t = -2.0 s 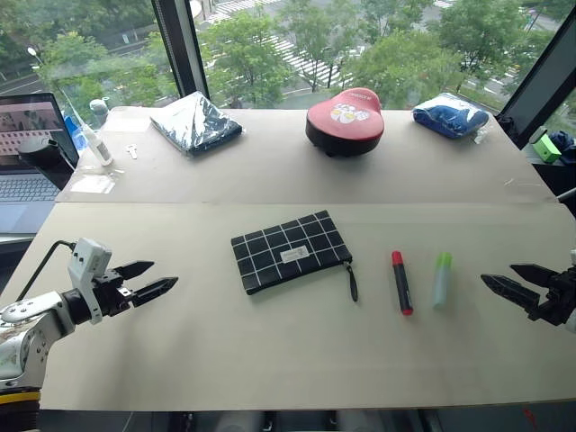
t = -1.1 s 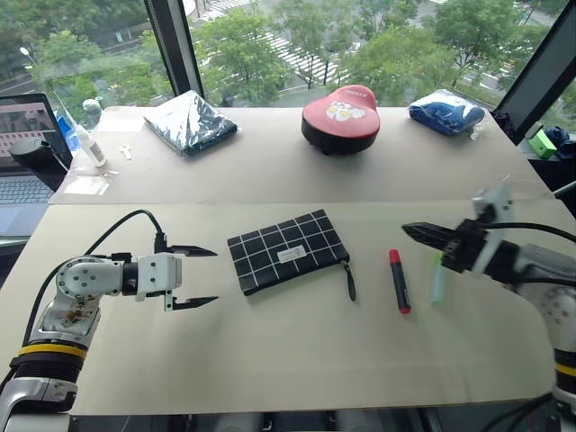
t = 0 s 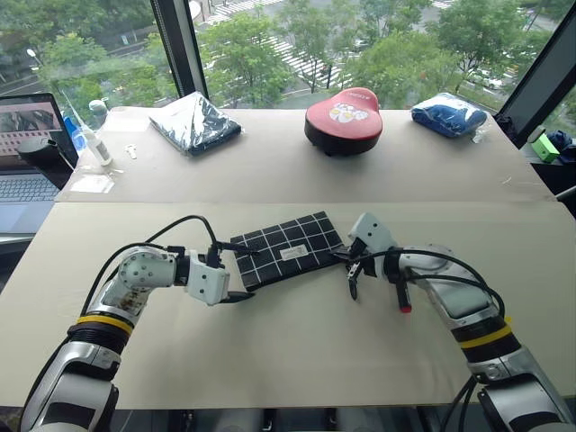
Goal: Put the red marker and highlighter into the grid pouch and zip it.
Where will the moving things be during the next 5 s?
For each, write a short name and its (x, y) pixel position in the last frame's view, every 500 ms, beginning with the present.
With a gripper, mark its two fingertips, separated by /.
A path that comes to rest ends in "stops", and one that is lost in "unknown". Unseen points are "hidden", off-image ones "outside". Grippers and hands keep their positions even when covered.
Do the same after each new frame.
black grid pouch: (292, 251) (292, 248) (291, 243) (290, 239) (290, 222) (288, 226) (290, 226) (292, 227) (291, 211) (295, 228) (299, 226)
left gripper: (260, 253)/(256, 294) (273, 244)/(269, 283) (275, 257)/(272, 272) (275, 265)/(274, 269) (281, 239)/(281, 244) (280, 244)/(280, 248) (280, 244)/(280, 249) (281, 245)/(281, 249) (281, 243)/(281, 248) (283, 242)/(283, 247) (287, 239)/(287, 244)
right gripper: (330, 254)/(338, 250) (333, 256)/(340, 252) (339, 248)/(348, 243) (348, 226)/(362, 219) (346, 253)/(358, 244) (338, 237)/(353, 229) (318, 242)/(328, 236) (299, 249)/(302, 247) (283, 261)/(286, 258) (288, 265)/(292, 262) (283, 257)/(289, 249)

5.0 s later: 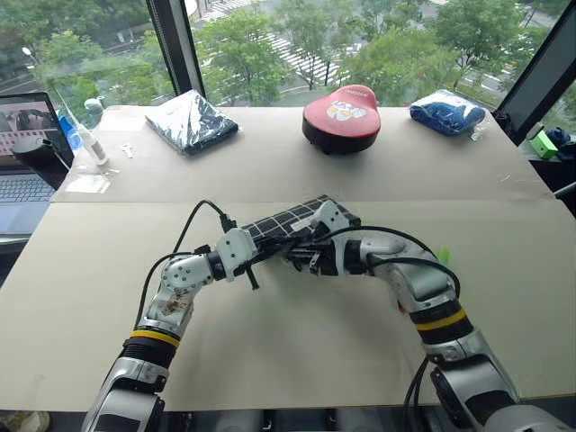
black grid pouch: (299, 226) (300, 222) (307, 224) (308, 224) stops
green highlighter: (442, 280) (442, 280) (442, 280) (442, 280) (445, 281) (436, 275) (456, 205) (366, 231) (368, 223) (355, 220) hidden
right gripper: (283, 257)/(289, 249) (342, 261)/(352, 246) (429, 257)/(452, 249) (438, 268)/(463, 264) (428, 277)/(453, 274) (431, 283)/(445, 280) (453, 219)/(463, 213) (371, 237)/(375, 226) (373, 229)/(375, 217) (351, 227)/(354, 214) (334, 235)/(337, 217)

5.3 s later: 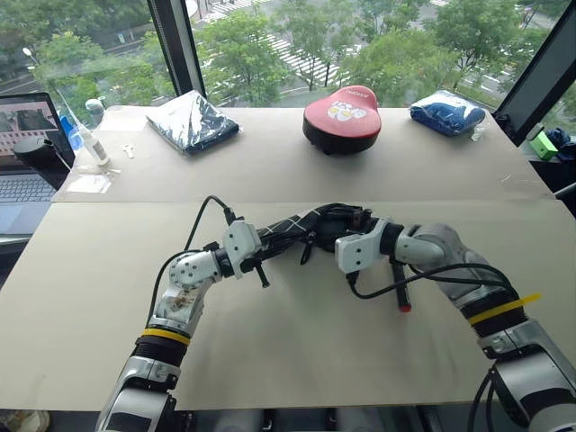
red marker: (401, 283) (401, 283) (401, 283) (401, 283) (404, 283) (409, 257) (402, 242) (381, 232) hidden hidden hidden
right gripper: (322, 241)/(326, 220) (359, 246)/(372, 221) (378, 258)/(401, 242) (386, 278)/(413, 268) (396, 287)/(414, 281) (402, 264)/(414, 257) (404, 249)/(410, 239) (386, 238)/(389, 227) (348, 235)/(351, 224) (326, 239)/(328, 225) (357, 225)/(367, 203)

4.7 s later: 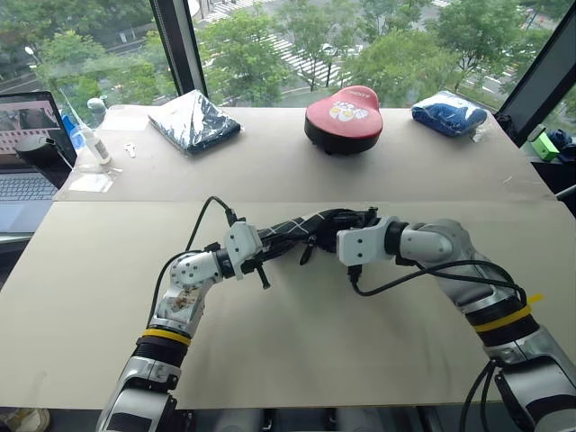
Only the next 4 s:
black grid pouch: (314, 231) (318, 227) (321, 229) (321, 228) (324, 229) (329, 232) (334, 234) (330, 249) (325, 257)
left gripper: (293, 237)/(293, 241) (295, 235)/(295, 239) (299, 233)/(299, 238) (300, 232)/(300, 236) (302, 233)/(302, 238) (305, 236)/(305, 241) (309, 240)/(309, 245) (310, 247)/(311, 279) (248, 242)/(260, 269)
right gripper: (321, 241)/(324, 225) (374, 217)/(388, 192) (333, 260)/(347, 243) (298, 253)/(310, 243) (312, 253)/(319, 246) (340, 261)/(352, 251) (368, 269)/(385, 256) (417, 285)/(438, 271) (446, 269)/(468, 258)

